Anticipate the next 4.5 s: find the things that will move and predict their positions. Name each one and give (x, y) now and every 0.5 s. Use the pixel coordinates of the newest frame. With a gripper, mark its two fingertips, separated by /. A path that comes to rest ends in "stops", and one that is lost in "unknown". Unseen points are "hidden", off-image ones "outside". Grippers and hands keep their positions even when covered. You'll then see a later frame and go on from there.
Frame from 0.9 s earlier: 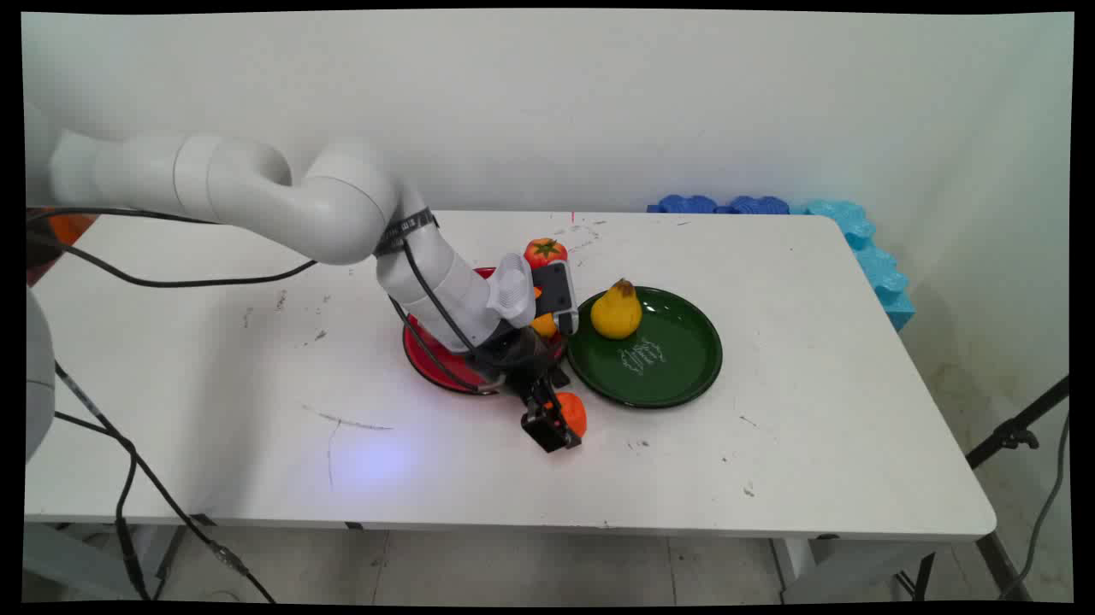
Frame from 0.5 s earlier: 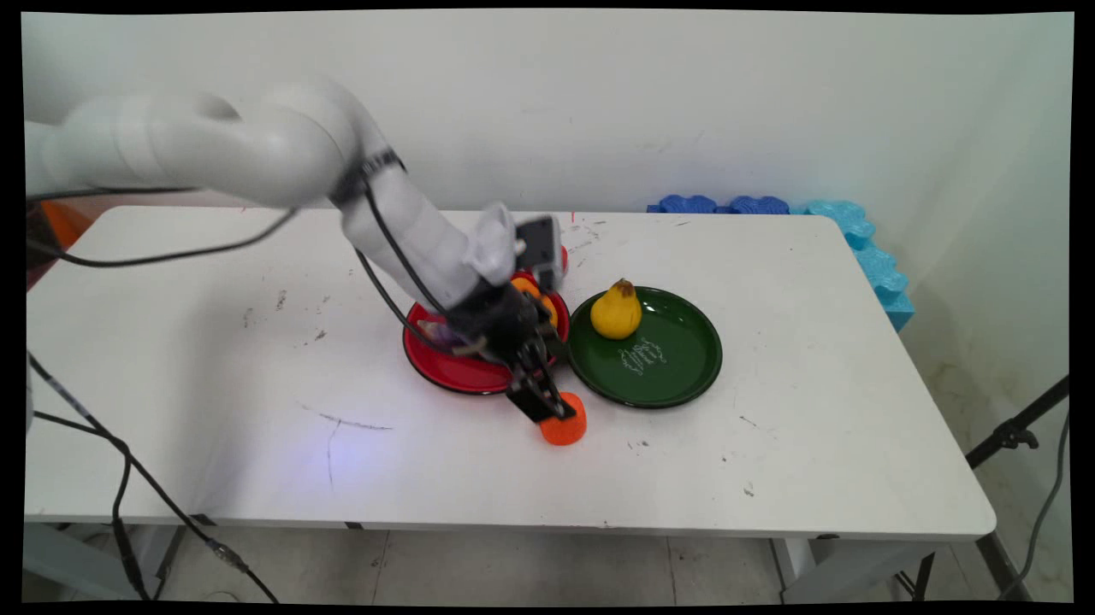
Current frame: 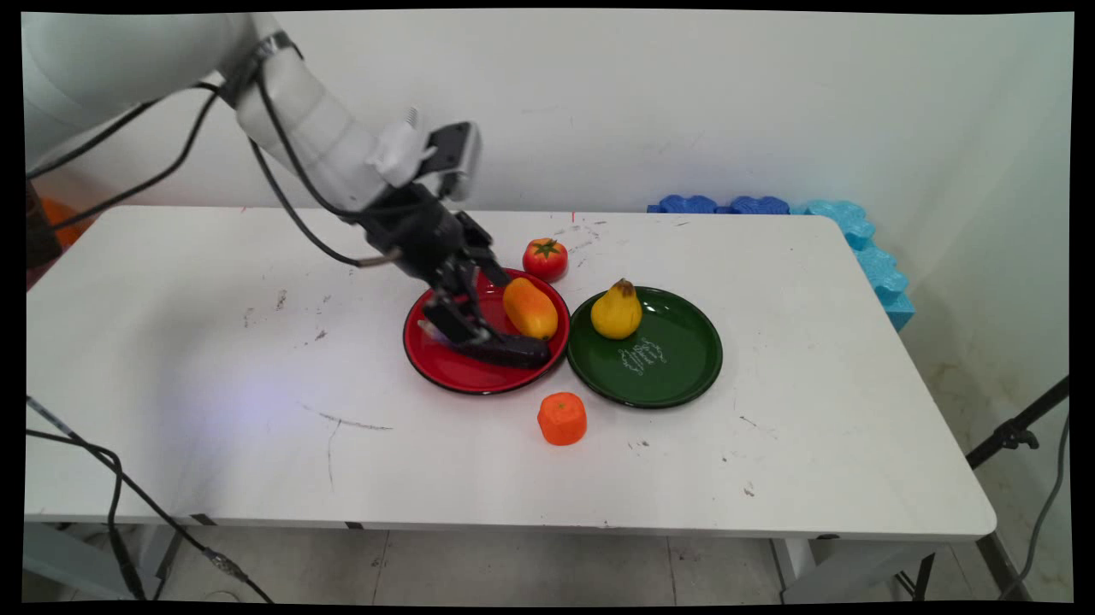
purple eggplant: (491, 347) (491, 347) (491, 347) (491, 347) (494, 351) (492, 328) (506, 325) (539, 353) (567, 412) (575, 454)
robot gripper: (481, 335)/(505, 282) (474, 345)/(496, 294) (466, 356)/(488, 306) (470, 367)/(488, 320) (484, 362)/(491, 336) (485, 337)/(491, 315) (500, 332)/(507, 309) (534, 360)/(541, 336) (564, 423)/(569, 395) (571, 466)/(575, 437)

